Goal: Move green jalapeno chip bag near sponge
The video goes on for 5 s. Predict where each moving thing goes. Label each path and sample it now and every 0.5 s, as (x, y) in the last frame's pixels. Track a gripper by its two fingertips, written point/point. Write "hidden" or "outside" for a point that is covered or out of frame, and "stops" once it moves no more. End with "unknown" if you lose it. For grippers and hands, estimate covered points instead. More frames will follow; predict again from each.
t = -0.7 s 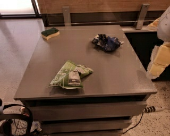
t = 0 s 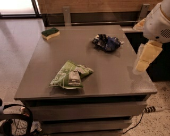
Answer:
green jalapeno chip bag: (71, 75) (71, 75) (71, 75) (71, 75) (69, 76) (67, 76) (66, 76) (66, 75) (68, 68) (69, 54) (67, 36)
robot gripper with yellow fingers: (136, 73)/(134, 28) (115, 76)/(115, 36) (94, 79)/(96, 43) (77, 84)/(81, 51) (71, 88)/(76, 60) (68, 87)/(72, 68) (68, 84)/(71, 74) (69, 82)/(70, 77) (70, 75)/(71, 70) (71, 61)/(72, 57) (70, 44)/(71, 39)

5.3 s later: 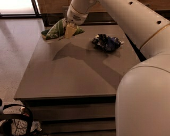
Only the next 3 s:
green jalapeno chip bag: (63, 29) (60, 26) (60, 25) (61, 24) (61, 25) (62, 28) (64, 36)
robot gripper with yellow fingers: (67, 38)/(68, 34) (64, 33)/(65, 29) (64, 30)/(64, 26) (64, 29)/(64, 25) (64, 29)/(64, 26) (63, 32)/(64, 25) (60, 38)/(65, 23)

